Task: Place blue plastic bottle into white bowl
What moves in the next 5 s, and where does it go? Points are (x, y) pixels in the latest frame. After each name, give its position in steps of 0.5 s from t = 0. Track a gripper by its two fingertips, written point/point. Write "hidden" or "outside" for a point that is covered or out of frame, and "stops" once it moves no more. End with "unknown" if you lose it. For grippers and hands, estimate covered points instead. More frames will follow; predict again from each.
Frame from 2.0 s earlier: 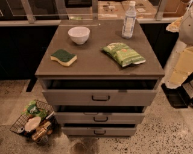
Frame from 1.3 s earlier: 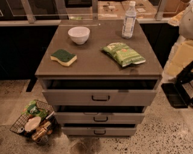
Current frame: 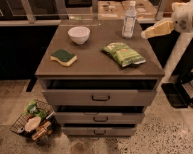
robot gripper: (142, 35)/(173, 5) (142, 34)/(174, 6) (137, 29)/(168, 8) (131, 22)/(158, 10) (128, 18)/(152, 10) (124, 18)/(144, 12) (118, 21)/(132, 14) (118, 20)/(127, 15) (118, 20)/(122, 17) stops

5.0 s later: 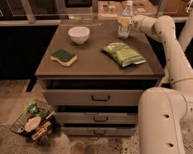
clear plastic bottle with blue label: (126, 20) (124, 17) (121, 8) (113, 4) (103, 2) (93, 4) (85, 9) (79, 13) (75, 16) (76, 18) (78, 20)
robot gripper: (118, 20)/(122, 17) (115, 16)/(119, 14) (109, 7)/(114, 5) (101, 5)/(106, 2) (92, 1)/(97, 0) (83, 3)/(88, 0) (76, 8)/(80, 5) (70, 12)/(74, 10) (66, 16)/(70, 13) (67, 18)/(71, 16) (70, 19)/(74, 17)

